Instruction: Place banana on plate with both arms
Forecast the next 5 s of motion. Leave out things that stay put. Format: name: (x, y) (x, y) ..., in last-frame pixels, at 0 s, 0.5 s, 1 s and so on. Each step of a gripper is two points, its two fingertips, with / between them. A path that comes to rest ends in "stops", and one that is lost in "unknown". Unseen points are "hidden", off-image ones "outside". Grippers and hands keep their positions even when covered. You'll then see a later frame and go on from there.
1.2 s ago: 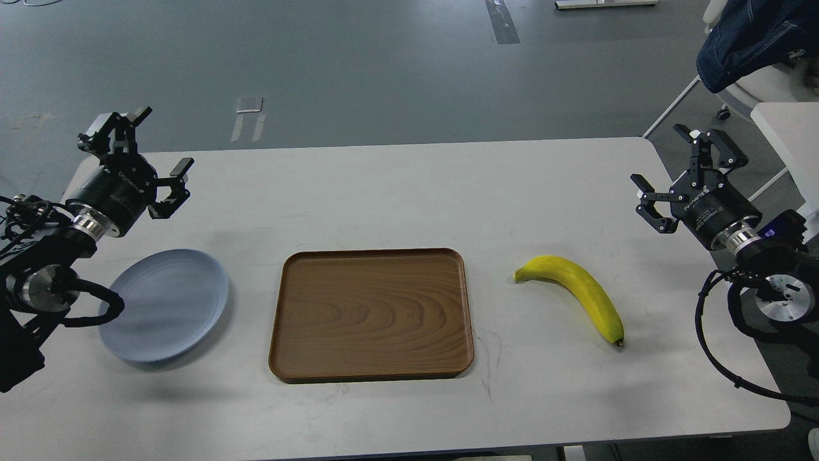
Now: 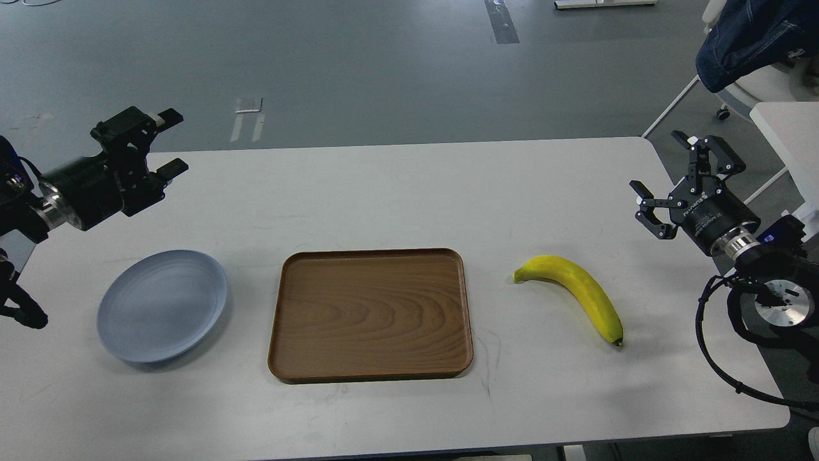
light blue plate: (164, 305) (164, 305) (164, 305) (164, 305) (169, 306) (201, 291) (264, 249) (354, 281) (391, 297) (393, 304) (394, 306)
robot's left gripper: (175, 111)/(182, 156) (164, 239)/(122, 237) (127, 282)/(81, 281) (123, 302)/(87, 305) (115, 310)/(115, 310) (137, 265)/(137, 265) (229, 225)/(229, 225) (352, 245)/(352, 245) (357, 262)/(357, 262) (371, 266)/(338, 257) (280, 99)/(283, 143)
robot's right gripper: (680, 132)/(639, 177) (676, 133)/(636, 178) (680, 132)/(638, 177) (682, 132)/(640, 177) (680, 134)/(639, 179) (680, 134)/(639, 179) (681, 134)/(641, 179) (697, 132)/(656, 178) (715, 129)/(672, 175) stops

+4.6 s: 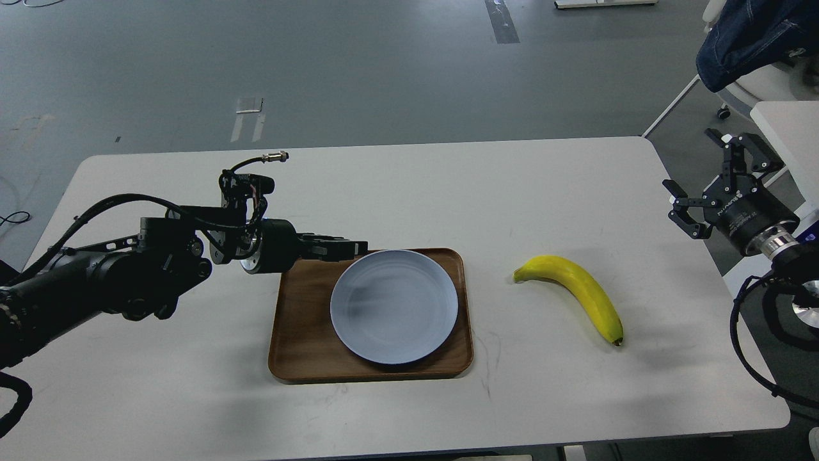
yellow banana: (578, 289) (578, 289) (578, 289) (578, 289) (578, 289) (578, 290) (538, 252) (450, 253) (406, 278) (398, 290) (395, 295)
robot's left gripper: (370, 246)/(337, 241) (240, 99)/(257, 148) (152, 107)/(189, 152) stops
robot's right gripper: (714, 130)/(672, 176) (709, 132)/(668, 178) (651, 152)/(644, 198) (584, 218)/(621, 219) (575, 277)/(610, 262) (573, 283)/(574, 282) (557, 244)/(558, 243) (434, 245)/(435, 244) (399, 275)/(401, 273) (394, 286)/(415, 274) (383, 278)/(421, 261)

